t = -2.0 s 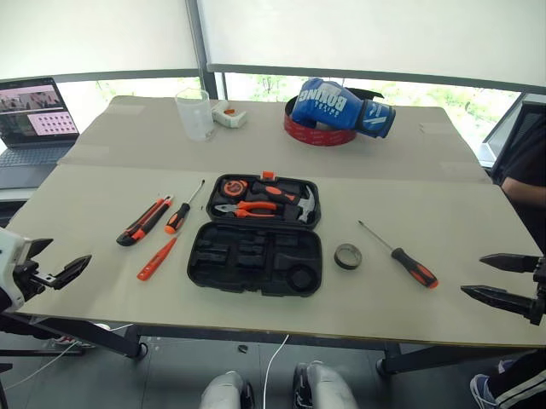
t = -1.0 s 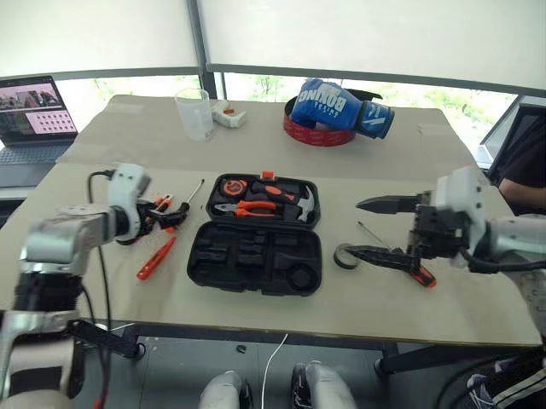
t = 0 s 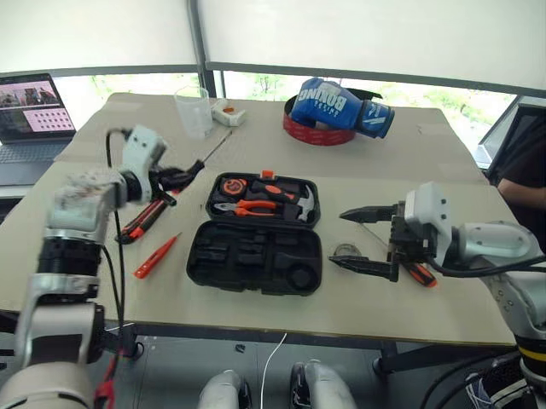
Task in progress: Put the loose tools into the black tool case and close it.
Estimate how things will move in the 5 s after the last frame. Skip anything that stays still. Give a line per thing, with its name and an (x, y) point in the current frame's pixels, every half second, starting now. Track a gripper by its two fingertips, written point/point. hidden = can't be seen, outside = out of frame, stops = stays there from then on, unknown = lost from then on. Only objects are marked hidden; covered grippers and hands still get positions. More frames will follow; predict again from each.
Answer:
small black and orange screwdriver: (197, 166) (228, 215) (243, 231) stops
large black and orange screwdriver: (404, 259) (404, 259) (404, 259) (404, 259) (404, 259) (404, 259) (405, 258) (386, 251) (301, 233) (270, 242) (275, 245)
left gripper: (191, 174)/(195, 177) (214, 215)/(213, 220) (231, 222)/(225, 237) (240, 213)/(233, 234) (246, 221)/(242, 229) (246, 209)/(242, 225) (241, 188)/(237, 222) (229, 215)/(225, 252) (202, 239)/(196, 277) (199, 238)/(196, 279) (196, 233)/(198, 274)
right gripper: (339, 216)/(328, 258) (340, 221)/(328, 262) (342, 222)/(328, 262) (341, 221)/(327, 261) (340, 221)/(325, 260) (369, 232)/(349, 265) (414, 252)/(393, 270) (398, 253)/(389, 262) (319, 231)/(314, 245) (285, 234)/(281, 249) (281, 230)/(275, 252)

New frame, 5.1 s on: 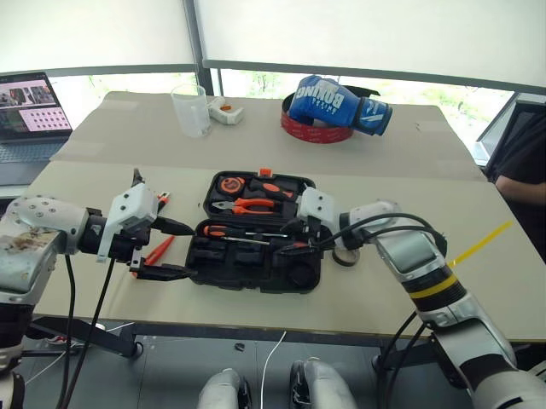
orange voltage tester pen: (157, 256) (157, 256) (157, 256) (157, 256) (157, 252) (183, 245) (232, 244) stops
left gripper: (195, 232)/(198, 273) (180, 237)/(186, 274) (119, 251)/(142, 278) (116, 263)/(143, 281) (147, 245)/(164, 256) (177, 241)/(181, 249) (218, 238)/(218, 249) (225, 237)/(225, 252) (229, 223)/(227, 253) (231, 234)/(228, 238) (230, 235)/(227, 239)
right gripper: (280, 229)/(274, 252) (270, 235)/(269, 240) (268, 216)/(264, 224) (288, 227)/(282, 268) (303, 226)/(294, 270) (318, 239)/(310, 283) (330, 247)/(321, 290) (336, 247)/(324, 290) stops

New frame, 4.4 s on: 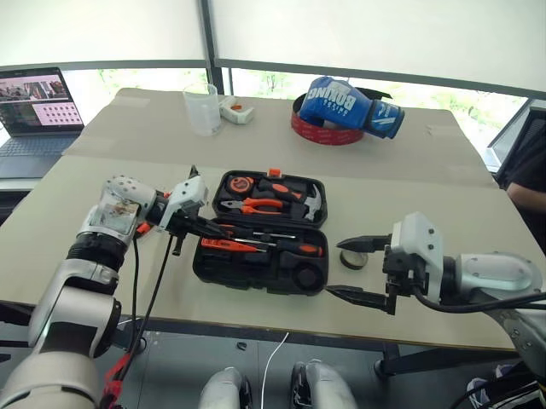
orange and black utility knife: (145, 220) (145, 220) (145, 220) (145, 220) (145, 220) (145, 220) (145, 219) (146, 218) (146, 217) (148, 209) (236, 248)
left gripper: (231, 233)/(229, 238) (230, 235)/(227, 239) (229, 237)/(226, 240) (226, 241)/(224, 245) (234, 244)/(232, 249) (231, 242)/(228, 247) (213, 236)/(213, 243) (177, 227)/(186, 237) (141, 219)/(158, 232) (143, 211)/(151, 221) (222, 239)/(218, 262)
right gripper: (336, 245)/(325, 288) (336, 245)/(325, 287) (337, 244)/(324, 286) (338, 243)/(325, 284) (338, 243)/(324, 283) (335, 242)/(322, 283) (327, 234)/(315, 276) (313, 231)/(303, 275) (299, 227)/(292, 273) (316, 237)/(308, 281) (329, 253)/(322, 297)

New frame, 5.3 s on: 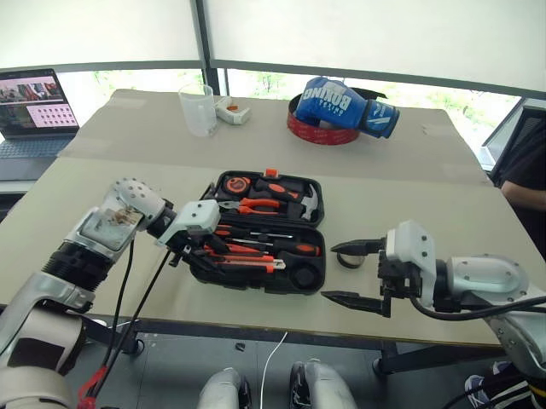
black tape roll: (353, 257) (353, 257) (353, 257) (353, 257) (353, 257) (353, 257) (356, 258) (331, 265) (310, 273) stops
left gripper: (229, 251)/(223, 273) (237, 258)/(227, 284) (239, 257)/(233, 268) (239, 266)/(234, 271) (237, 251)/(232, 266) (234, 231)/(229, 265) (238, 226)/(232, 265) (241, 235)/(232, 276) (240, 240)/(231, 283) (217, 233)/(211, 260) (192, 227)/(191, 232)
right gripper: (330, 249)/(321, 293) (334, 243)/(322, 284) (334, 243)/(321, 284) (334, 243)/(321, 284) (348, 248)/(334, 287) (363, 248)/(345, 279) (357, 256)/(346, 270) (326, 268)/(318, 277) (301, 264)/(295, 292) (317, 247)/(313, 271) (338, 238)/(338, 242)

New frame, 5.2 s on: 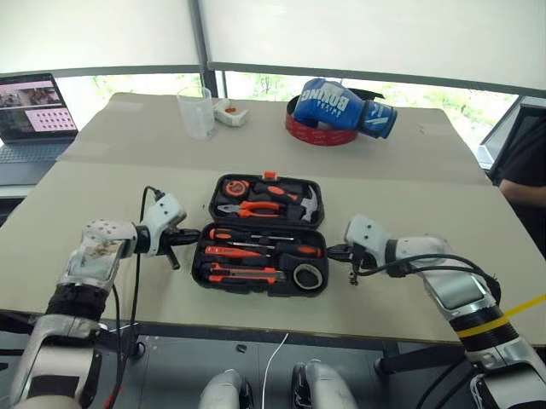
small black and orange screwdriver: (248, 236) (252, 261) (253, 264) (253, 264) (253, 264) (253, 264) (261, 230) (263, 230) hidden hidden hidden
large black and orange screwdriver: (282, 249) (287, 276) (288, 279) (288, 279) (288, 279) (288, 276) (293, 241) (294, 241) hidden hidden hidden
orange voltage tester pen: (235, 252) (237, 280) (239, 284) (239, 284) (239, 284) (239, 282) (251, 246) (252, 245) hidden hidden hidden
orange and black utility knife: (242, 273) (245, 305) (247, 309) (247, 309) (247, 309) (248, 307) (259, 268) (259, 264) hidden hidden hidden
black tape roll: (307, 277) (317, 311) (320, 314) (320, 314) (320, 314) (320, 308) (325, 267) (325, 267) hidden hidden hidden
black tool case: (262, 237) (268, 262) (270, 264) (270, 264) (270, 264) (269, 262) (279, 214) (282, 218) (279, 251) (283, 253) (288, 245)
left gripper: (201, 233)/(200, 239) (204, 255)/(202, 261) (207, 247)/(208, 253) (213, 215)/(219, 221) (224, 220)/(227, 225) (215, 215)/(216, 221) (219, 181)/(218, 186) (220, 189)/(219, 195) (155, 222)/(181, 248) (210, 195)/(214, 204) (232, 226)/(231, 231)
right gripper: (327, 250)/(327, 255) (337, 277)/(337, 283) (342, 263)/(337, 270) (350, 219)/(331, 228) (325, 226)/(318, 231) (329, 222)/(327, 228) (340, 188)/(340, 193) (346, 201)/(346, 207) (391, 251)/(370, 279) (344, 306)/(342, 310) (337, 258)/(336, 262)

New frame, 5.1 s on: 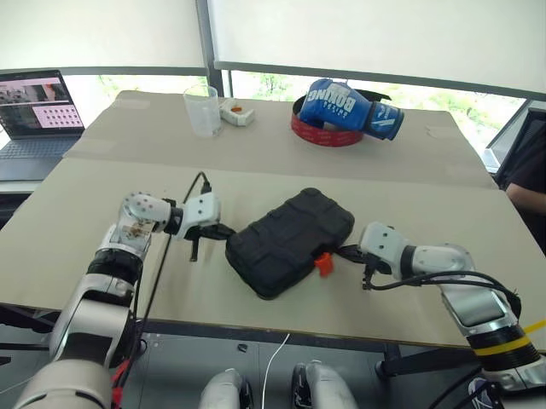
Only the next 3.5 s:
left gripper: (236, 232)/(235, 237) (261, 239)/(259, 243) (286, 239)/(283, 245) (288, 239)/(286, 245) (290, 239)/(288, 244) stops
right gripper: (336, 249)/(335, 252) (334, 258)/(333, 262) (324, 271)/(323, 274) (332, 273)/(332, 276) (335, 274)/(335, 277) (320, 267)/(320, 271) (328, 255)/(328, 258) (321, 247)/(321, 251)

